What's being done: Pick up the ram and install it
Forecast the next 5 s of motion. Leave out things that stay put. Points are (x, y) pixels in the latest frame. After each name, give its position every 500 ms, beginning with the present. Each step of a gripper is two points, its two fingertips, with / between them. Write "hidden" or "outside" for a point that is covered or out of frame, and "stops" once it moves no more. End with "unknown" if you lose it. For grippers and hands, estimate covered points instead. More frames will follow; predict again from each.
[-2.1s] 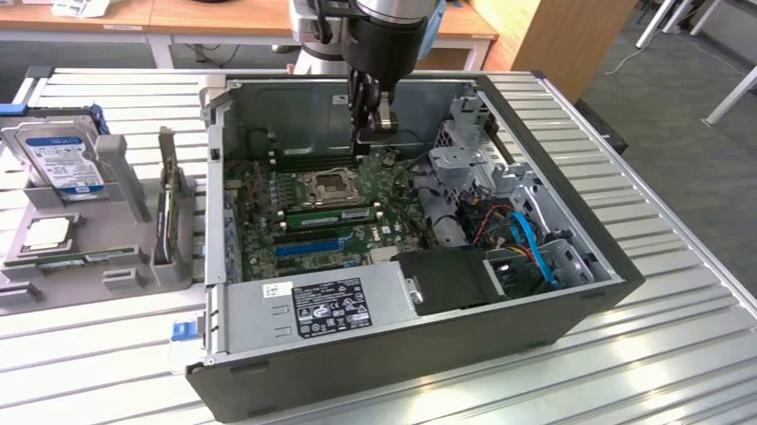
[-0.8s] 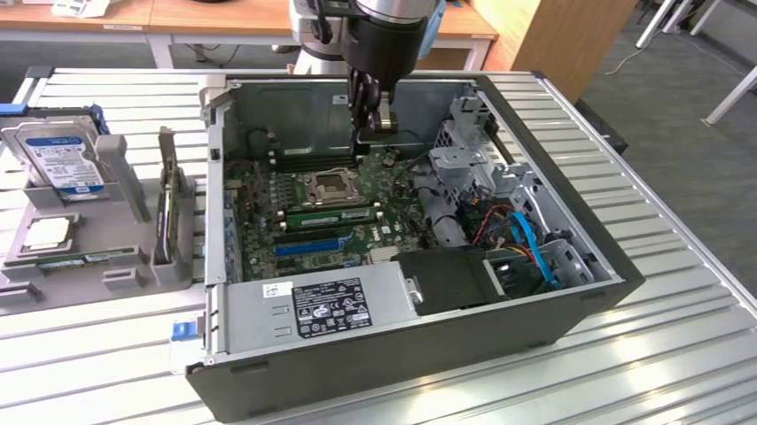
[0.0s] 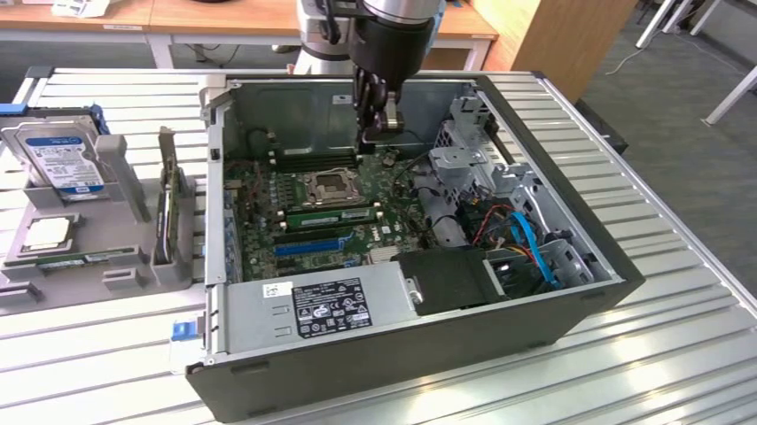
black robot gripper: (367, 153)/(365, 150) (373, 153)/(371, 150) (378, 153)/(377, 150) (384, 153)/(383, 150) (389, 153)/(388, 150) (393, 153)/(392, 150) (393, 153)/(392, 150) (392, 155)/(391, 151) (392, 157)/(391, 154) stops

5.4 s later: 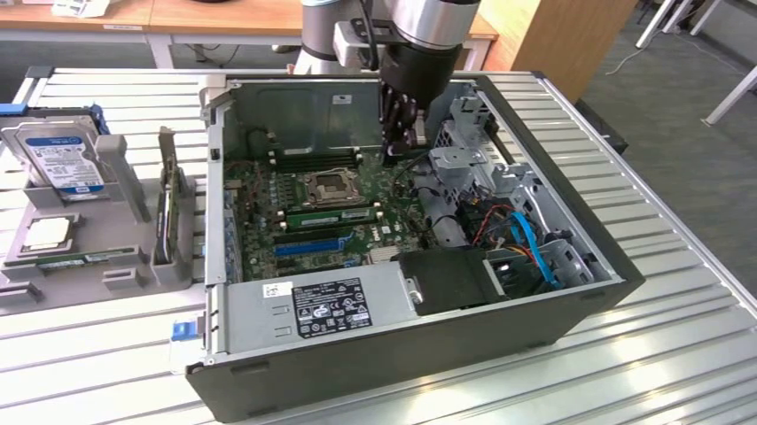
black robot gripper: (390, 164)/(389, 161) (390, 167)/(388, 163) (389, 169)/(388, 166) (388, 173)/(387, 169) (387, 176)/(386, 172) (387, 179)/(385, 176) (386, 182)/(385, 179) (385, 185)/(384, 181) (385, 187)/(384, 183) stops

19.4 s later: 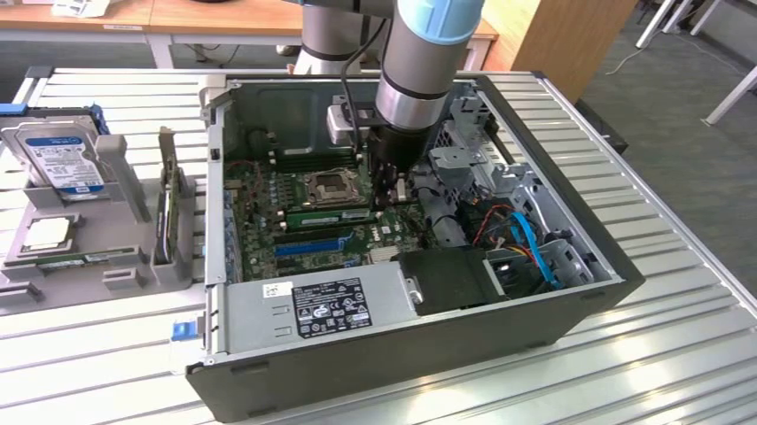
black robot gripper: (378, 211)/(377, 208) (378, 211)/(377, 208) (378, 210)/(377, 207) (379, 206)/(378, 203) (379, 204)/(378, 200) (379, 203)/(378, 199) (378, 202)/(377, 198) (378, 201)/(376, 198) (372, 201)/(371, 198) (364, 202)/(363, 198) (356, 203)/(355, 199)

